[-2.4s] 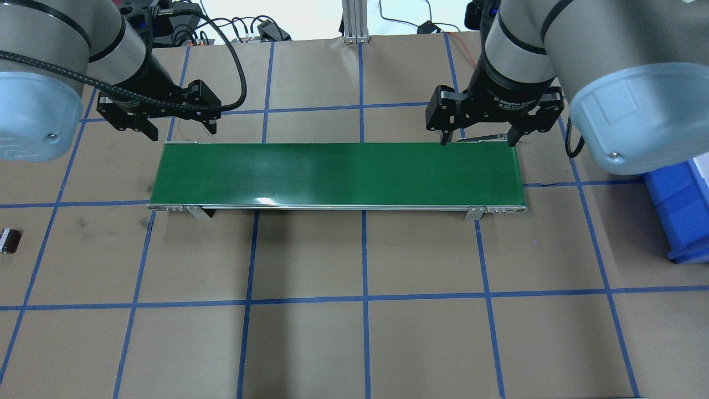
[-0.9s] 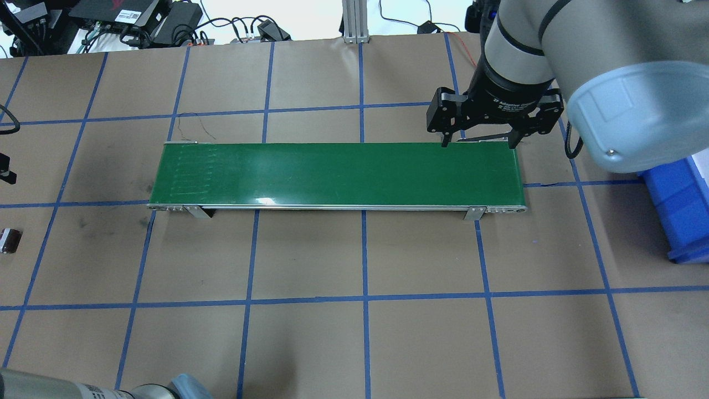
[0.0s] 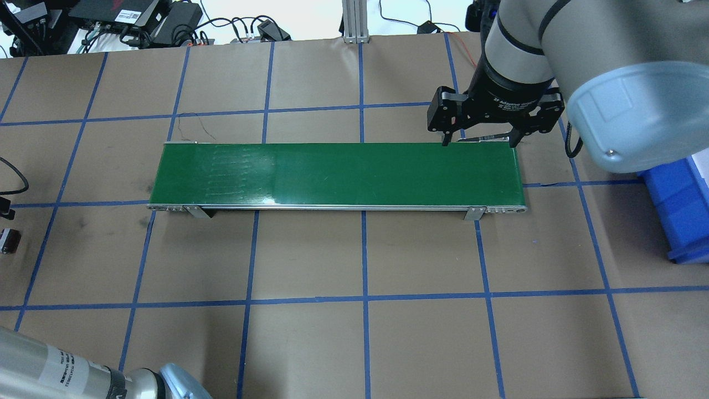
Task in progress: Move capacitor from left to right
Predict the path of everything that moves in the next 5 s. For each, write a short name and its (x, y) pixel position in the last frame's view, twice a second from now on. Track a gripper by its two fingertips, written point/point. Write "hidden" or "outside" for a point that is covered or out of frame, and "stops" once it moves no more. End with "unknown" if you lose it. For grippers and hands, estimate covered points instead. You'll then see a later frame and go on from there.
small dark cylindrical capacitor: (10, 241) (10, 241) (9, 241) (9, 242) hidden (10, 173) (91, 157) (143, 150) (166, 147) (180, 147) (191, 152)
robot's left gripper: outside/(11, 216) outside/(20, 222) outside/(25, 234) (2, 239)/(18, 240) outside (13, 164)/(30, 167) (99, 142)/(115, 142) (138, 150)/(153, 150) (165, 143)/(178, 141) (170, 147)/(185, 143) (159, 159)/(194, 147)
robot's right gripper: (447, 141)/(509, 142) (448, 142)/(509, 143) (448, 142)/(509, 143) (454, 142)/(516, 142) (457, 140)/(519, 136) (444, 128)/(502, 125) (437, 131)/(490, 127) (429, 146)/(475, 141) (424, 142)/(468, 138) (423, 147)/(466, 143) (422, 148)/(465, 144)

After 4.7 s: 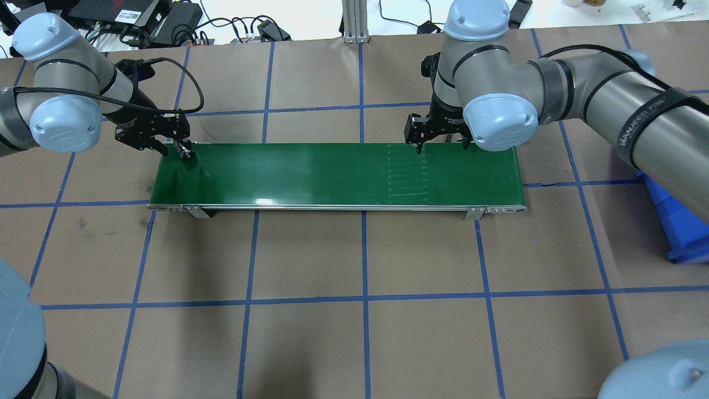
small dark cylindrical capacitor: (185, 150) (196, 153) (220, 147) (237, 150) (255, 150) (273, 149) (291, 150) (310, 150) (330, 150) (349, 150) (368, 150)
robot's left gripper: (171, 154)/(188, 149) (149, 157)/(190, 142) (126, 153)/(173, 138) (105, 160)/(152, 143) (86, 152)/(135, 134) (80, 145)/(131, 128) (104, 139)/(154, 129) (111, 126)/(161, 117) (102, 118)/(153, 107) (80, 113)/(135, 106) (80, 116)/(135, 108)
robot's right gripper: (422, 149)/(465, 145) (423, 148)/(465, 144) (423, 150)/(465, 146) (421, 153)/(463, 148) (407, 150)/(446, 143) (402, 154)/(440, 146) (400, 155)/(438, 148) (402, 148)/(439, 145) (405, 145)/(442, 142) stops

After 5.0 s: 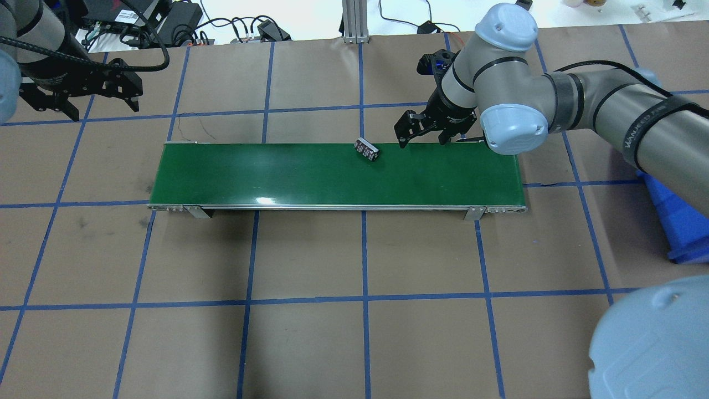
small dark cylindrical capacitor: (367, 150) (386, 149) (406, 150) (423, 152) (451, 145) (541, 129) (667, 126) hidden hidden hidden hidden
robot's left gripper: (80, 116)/(135, 108) (79, 117)/(134, 108) (82, 118)/(136, 109) (83, 118)/(137, 109) (82, 117)/(137, 108) (84, 118)/(138, 109) (87, 116)/(142, 107) (90, 116)/(144, 108) (90, 116)/(145, 108) (93, 116)/(148, 108) (134, 119)/(185, 108)
robot's right gripper: (404, 143)/(441, 140) (402, 148)/(438, 143) (404, 153)/(438, 145) (417, 158)/(441, 149) (438, 151)/(450, 146) (526, 130)/(540, 127) outside outside outside outside outside

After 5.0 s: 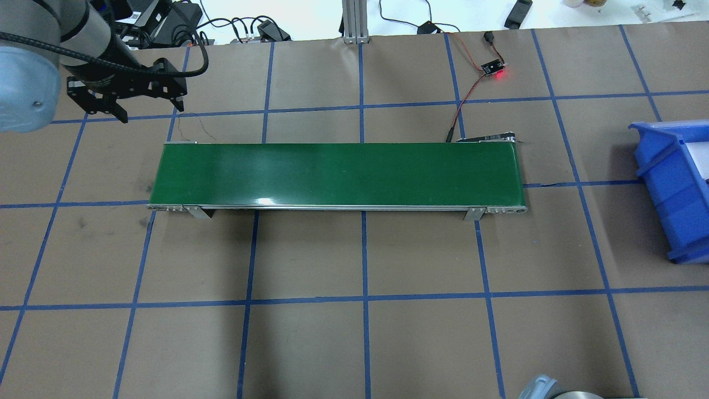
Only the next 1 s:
robot's left gripper: (131, 118)/(182, 108) (151, 121)/(202, 112) (152, 121)/(203, 111)
robot's right gripper: outside (605, 101)/(661, 86) (503, 119)/(566, 110)

